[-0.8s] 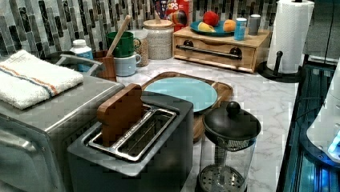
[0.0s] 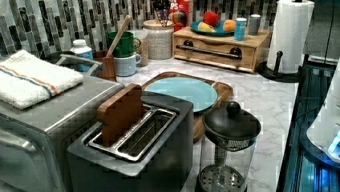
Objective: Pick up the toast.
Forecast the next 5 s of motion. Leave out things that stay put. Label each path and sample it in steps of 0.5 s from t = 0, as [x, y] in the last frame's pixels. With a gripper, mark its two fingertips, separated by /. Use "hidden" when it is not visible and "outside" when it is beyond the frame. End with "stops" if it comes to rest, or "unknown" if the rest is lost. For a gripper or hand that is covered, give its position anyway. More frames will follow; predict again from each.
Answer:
brown toast slice: [121, 120] [121, 120] [121, 120] [121, 120] [121, 120] [121, 120] [121, 120] [120, 120] [120, 119] [121, 116] [120, 103]
black gripper with blue fingers: [162, 27]/[166, 26] [155, 38]/[159, 38] [147, 50]/[151, 50] [124, 54]/[145, 56] [100, 58]/[139, 62] [95, 70]/[138, 74] [101, 86]/[141, 90] [106, 100]/[136, 105] [113, 109]/[129, 114] [120, 107]/[128, 111] [119, 92]/[128, 95]

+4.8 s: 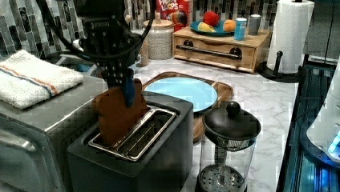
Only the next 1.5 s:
brown toast slice: [122, 114] [118, 86] [114, 58] [111, 35]
black gripper with blue fingers: [121, 104]/[129, 108] [116, 74]/[125, 77] [111, 45]/[121, 47] [108, 21]/[118, 22]

